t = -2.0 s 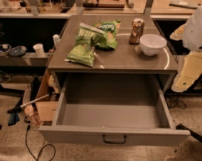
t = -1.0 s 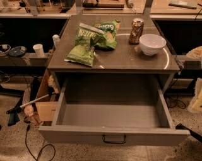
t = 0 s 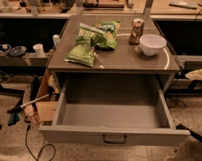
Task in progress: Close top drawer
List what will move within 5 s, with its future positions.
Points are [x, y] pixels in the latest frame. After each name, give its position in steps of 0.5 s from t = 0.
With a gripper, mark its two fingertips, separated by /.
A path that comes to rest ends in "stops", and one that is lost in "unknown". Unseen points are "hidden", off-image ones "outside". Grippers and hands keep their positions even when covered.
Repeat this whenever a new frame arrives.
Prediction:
robot gripper with yellow fingers: [186, 75]/[201, 134] [177, 91]/[201, 150] [169, 102]/[198, 160] [155, 110]/[186, 160] [157, 111]/[186, 160] [157, 118]/[179, 160] [153, 128]/[169, 160] [151, 125]/[166, 160] [149, 123]/[163, 160] [147, 123]/[159, 160] [145, 128]/[151, 157]

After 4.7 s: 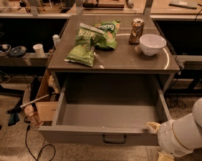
grey drawer with black handle: [114, 109] [114, 110] [114, 111] [114, 110] [114, 108] [114, 106] [113, 104] [113, 99] [113, 94] [113, 93] [113, 91]
robot gripper with yellow fingers: [146, 124]/[157, 160] [144, 130]/[148, 155] [143, 138]/[145, 151] [143, 143]/[144, 147] [141, 140]/[142, 143] [139, 136]/[140, 140] [136, 132]/[137, 135] [134, 127]/[135, 130] [131, 113]/[132, 116] [128, 108]/[129, 111] [125, 102]/[126, 105]

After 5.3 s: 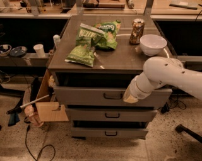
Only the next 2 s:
robot gripper with yellow fingers: [123, 98]/[124, 101] [123, 98]/[124, 101] [123, 96]/[125, 105] [124, 92]/[126, 111] [124, 89]/[127, 118]

